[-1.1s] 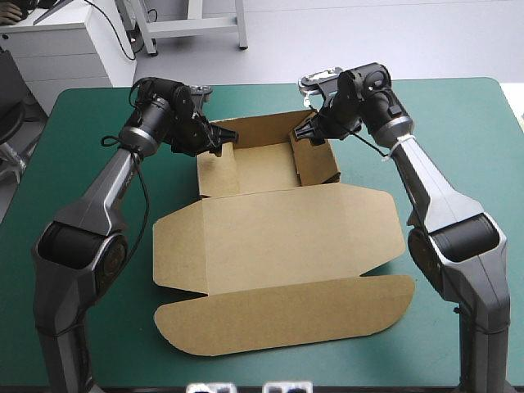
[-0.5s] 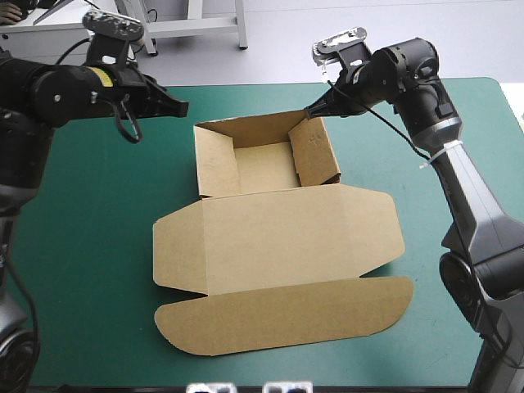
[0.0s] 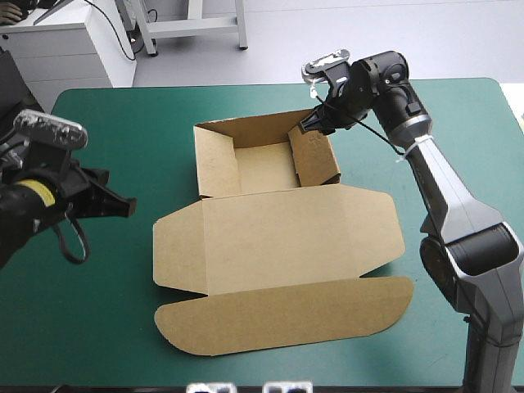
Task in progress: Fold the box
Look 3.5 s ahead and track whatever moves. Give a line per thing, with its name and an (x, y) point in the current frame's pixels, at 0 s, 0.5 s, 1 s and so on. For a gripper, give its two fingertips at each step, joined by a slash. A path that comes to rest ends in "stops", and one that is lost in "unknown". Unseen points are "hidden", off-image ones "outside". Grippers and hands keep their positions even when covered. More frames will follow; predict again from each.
brown cardboard box: (278, 241) (278, 241) (341, 214) (455, 205) (457, 205) stops
left gripper: (135, 207)/(108, 174) (114, 335)/(91, 283) (109, 356)/(86, 300) (110, 356)/(87, 300) (110, 356)/(86, 301) (110, 357)/(86, 302) (107, 356)/(82, 301) (105, 353)/(79, 298)
right gripper: (300, 127)/(323, 133) (293, 152)/(317, 159) (351, 137)/(381, 143) (494, 133)/(521, 147) outside outside outside (464, 282)/(522, 233)

